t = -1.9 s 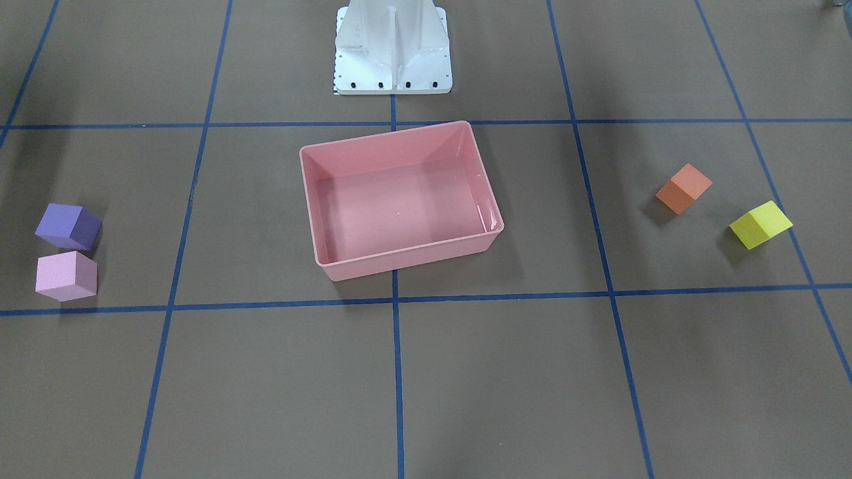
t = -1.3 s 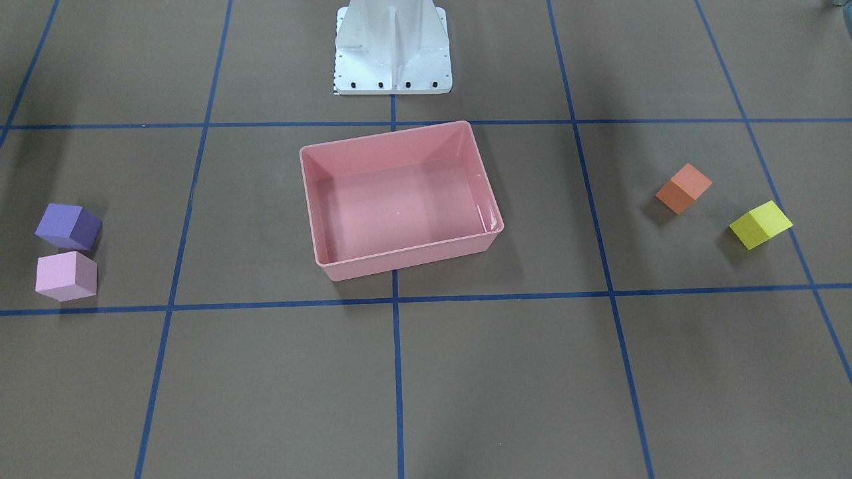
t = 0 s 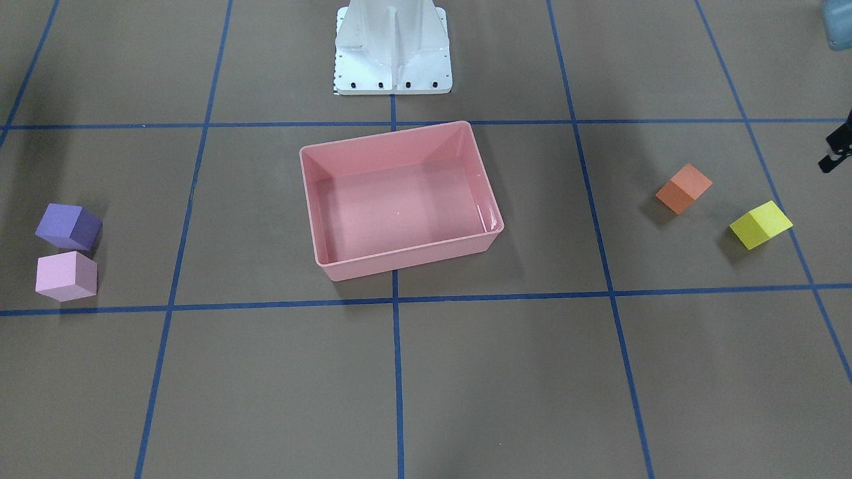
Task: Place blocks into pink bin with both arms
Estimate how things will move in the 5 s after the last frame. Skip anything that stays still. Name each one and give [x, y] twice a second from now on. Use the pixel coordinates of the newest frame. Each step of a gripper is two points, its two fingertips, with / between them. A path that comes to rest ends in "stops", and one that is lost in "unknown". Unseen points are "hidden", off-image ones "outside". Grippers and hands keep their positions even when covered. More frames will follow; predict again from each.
orange block: [683, 189] [683, 189] [683, 189] [683, 189] [683, 189] [691, 182] [699, 174] [684, 161] [642, 145] [598, 135] [558, 127]
robot's left gripper: outside/[821, 169] [774, 166]/[737, 179] [720, 169]/[686, 188] [708, 168]/[674, 187] [707, 172]/[673, 191] [704, 175]/[674, 192] [706, 164]/[684, 176] [708, 151]/[684, 164] [654, 129]/[634, 144] [604, 112]/[584, 128] [569, 108]/[547, 124]
robot's right gripper: outside outside outside outside outside outside outside outside [49, 204]/outside [77, 213]/[25, 215] [84, 218]/[33, 218]

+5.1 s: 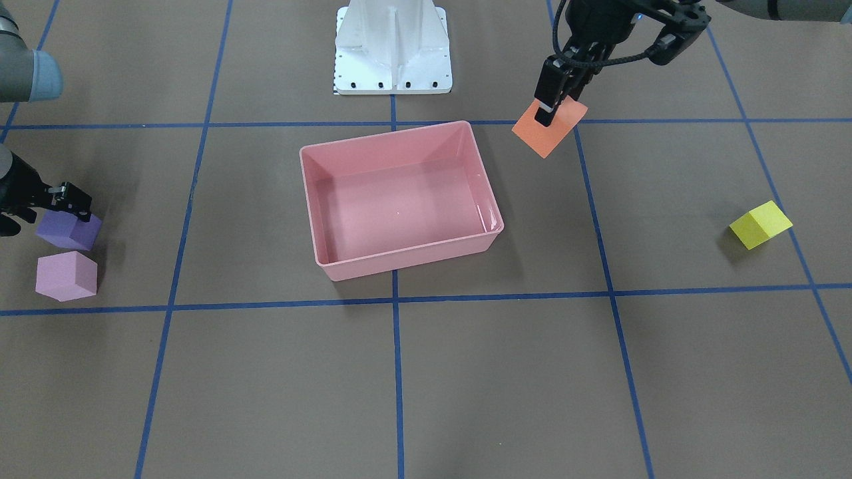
orange block: [549, 125] [484, 137] [420, 150] [374, 167] [369, 197] [365, 222] stops
purple block: [68, 226] [66, 225] [64, 224] [81, 219] [144, 206] [212, 192] [314, 179] [417, 166] [427, 168] [437, 171] [441, 172]
robot's left gripper: [564, 108]/[542, 124] [506, 110]/[482, 125] [422, 131]/[396, 147] [391, 152]/[361, 169] [426, 132]/[378, 150] [601, 147]/[546, 163] [747, 178]/[694, 191] [781, 184]/[733, 196] [792, 191]/[747, 202] [797, 202]/[754, 213] [802, 212]/[760, 225]
robot's right gripper: [87, 218]/[36, 219] [92, 220]/[47, 222] [92, 222]/[59, 224] [76, 210]/[43, 214] [82, 193]/[51, 204] [242, 179]/[205, 188] [379, 159]/[344, 167] [433, 161]/[400, 167] [459, 156]/[414, 164] [462, 153]/[410, 163] [430, 167]/[373, 178]

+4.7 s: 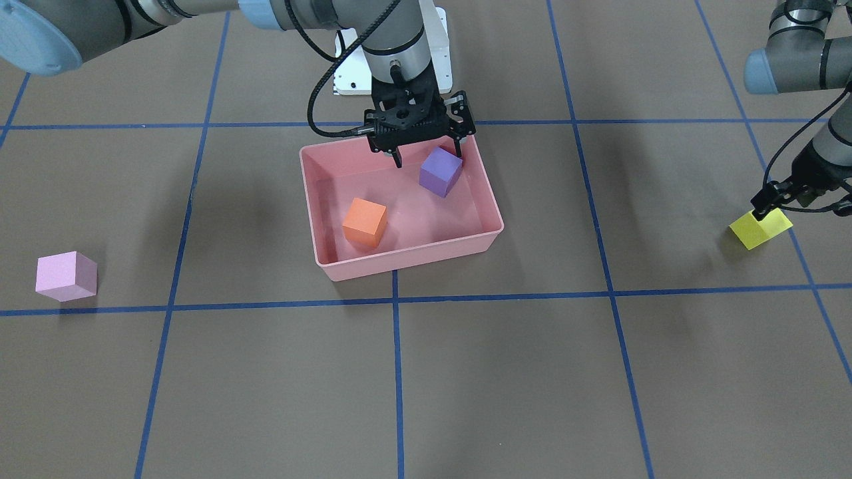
yellow block: [760, 225] [760, 225] [758, 226] [756, 227] [750, 224] [729, 208] [702, 197] [671, 189] [640, 180] [572, 171] [500, 162]
light pink block: [67, 275] [67, 275] [67, 275] [67, 275] [67, 275] [67, 275] [67, 275] [67, 275] [67, 275] [56, 273] [43, 269]
robot's left gripper: [801, 204]/[758, 216] [798, 219]/[758, 233] [797, 221]/[758, 236] [787, 220]/[749, 235] [766, 223]/[740, 234] [747, 208]/[722, 222] [692, 179]/[663, 197] [652, 172]/[623, 190] [652, 173]/[623, 191] [639, 170]/[611, 189] [537, 148]/[510, 166]
robot's right gripper: [456, 158]/[401, 167] [405, 177]/[346, 188] [344, 192]/[284, 204] [273, 217]/[207, 230] [185, 238]/[117, 252] [105, 250]/[36, 267] [65, 287]/[1, 308] [68, 291]/[10, 308] [83, 279]/[28, 293] [104, 273]/[53, 285] [91, 273]/[56, 281]

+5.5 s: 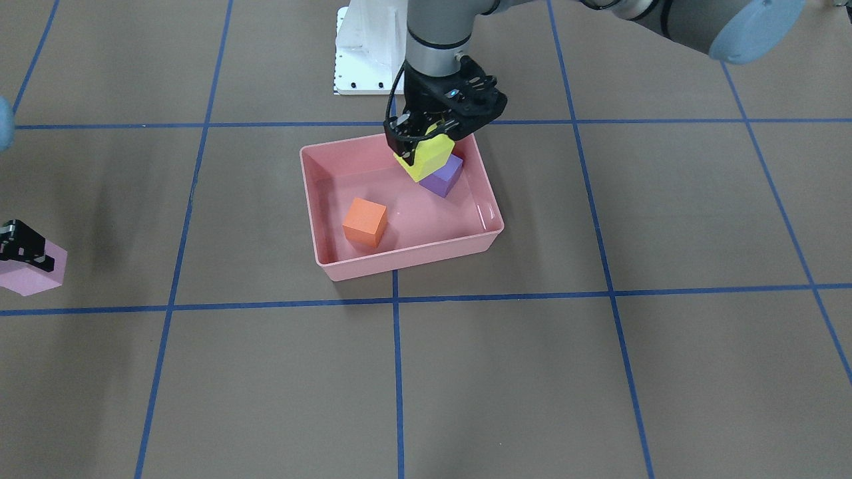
yellow block: [425, 153] [430, 172] [435, 190] [438, 204] stops
light pink block: [31, 266] [113, 235] [194, 203] [274, 178] [347, 170] [376, 178] [386, 194] stops
robot's left gripper: [439, 147]/[411, 164] [425, 169]/[386, 191] [460, 143]/[412, 161] [602, 154]/[543, 168] [730, 166]/[665, 175] [759, 168]/[696, 177] [783, 170]/[723, 177] [825, 169]/[761, 174] outside/[837, 155] outside outside
robot's right gripper: [50, 266]/[13, 277] [45, 248]/[8, 260] [157, 209]/[118, 220] [308, 176]/[272, 184] [369, 165]/[338, 173] [413, 164]/[371, 171] [364, 177]/[310, 178] [140, 215]/[71, 221] outside outside outside

